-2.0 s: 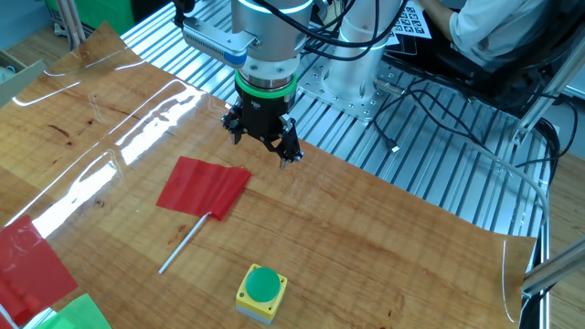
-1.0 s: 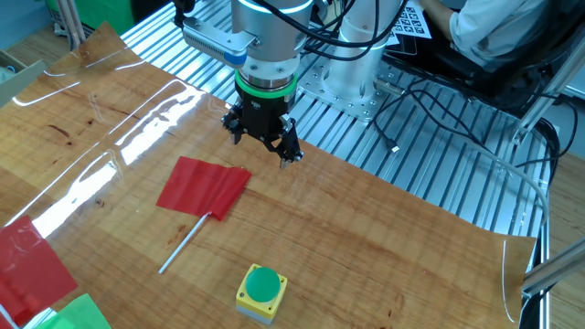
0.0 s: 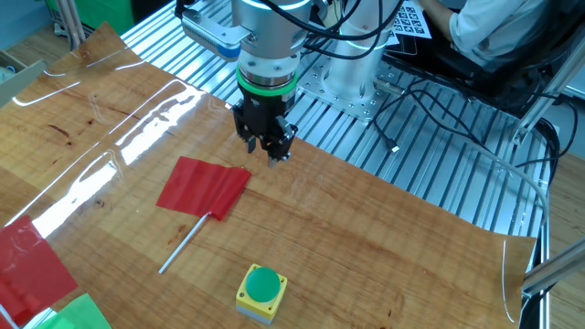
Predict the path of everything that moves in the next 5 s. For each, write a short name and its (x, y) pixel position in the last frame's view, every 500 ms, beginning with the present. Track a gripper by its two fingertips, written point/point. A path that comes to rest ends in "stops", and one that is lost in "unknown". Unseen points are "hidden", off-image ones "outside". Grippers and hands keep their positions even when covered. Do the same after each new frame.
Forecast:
gripper: (276, 164)/(249, 147) (265, 159)/(262, 157) (266, 160)/(266, 160) (270, 159)/(270, 159) (273, 163)/(273, 163) (280, 160)/(280, 160) (281, 167)/(281, 167) (283, 167)/(283, 167) (282, 171)/(282, 171) (266, 173)/(266, 173) (258, 187)/(251, 181)

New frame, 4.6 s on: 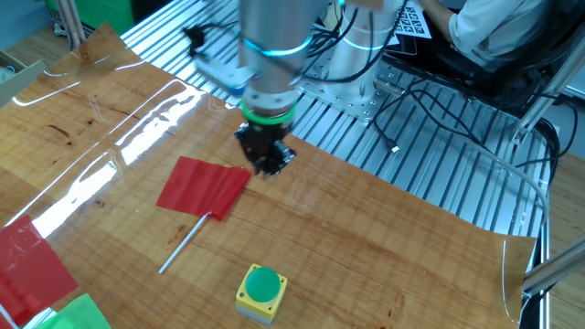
gripper: (263, 177)/(261, 175) (256, 191)/(248, 186) (245, 202)/(233, 192) (232, 212)/(218, 200) (215, 219)/(200, 208) (208, 225)/(193, 214) (204, 229)/(189, 218) (200, 226)/(193, 221) stops

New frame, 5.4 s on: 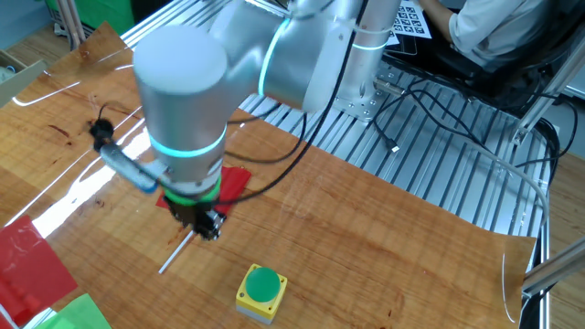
red flag with white stick: (202, 196) (202, 196) (202, 196) (202, 196) (203, 196) (206, 198) (207, 195) (211, 190) (215, 185) (212, 179) (193, 173)
gripper: (205, 240)/(190, 230) (200, 243)/(185, 233) (199, 246)/(184, 236) (195, 243)/(187, 238) (194, 244)/(187, 239) (191, 241)/(190, 240) (191, 237)/(190, 237) (194, 228)/(193, 228) (192, 222)/(191, 221) (187, 217)/(186, 216) (172, 212)/(171, 211)

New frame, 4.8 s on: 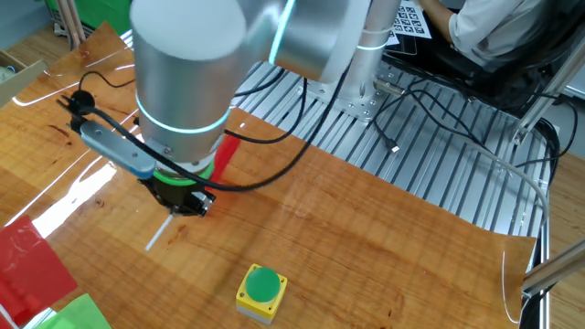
red flag with white stick: (199, 174) (185, 173) (176, 172) (187, 174) (222, 185) (242, 199) (203, 188) (173, 176) (193, 181) (213, 191) (219, 197)
gripper: (179, 214)/(177, 213) (158, 210)/(157, 209) (139, 202)/(138, 201) (149, 205)/(148, 205) (189, 220)/(187, 220) (199, 228)/(198, 227) (155, 217)/(154, 217) (137, 208)/(136, 208) (169, 217)/(168, 217) (187, 231)/(186, 230) (193, 237)/(192, 236)

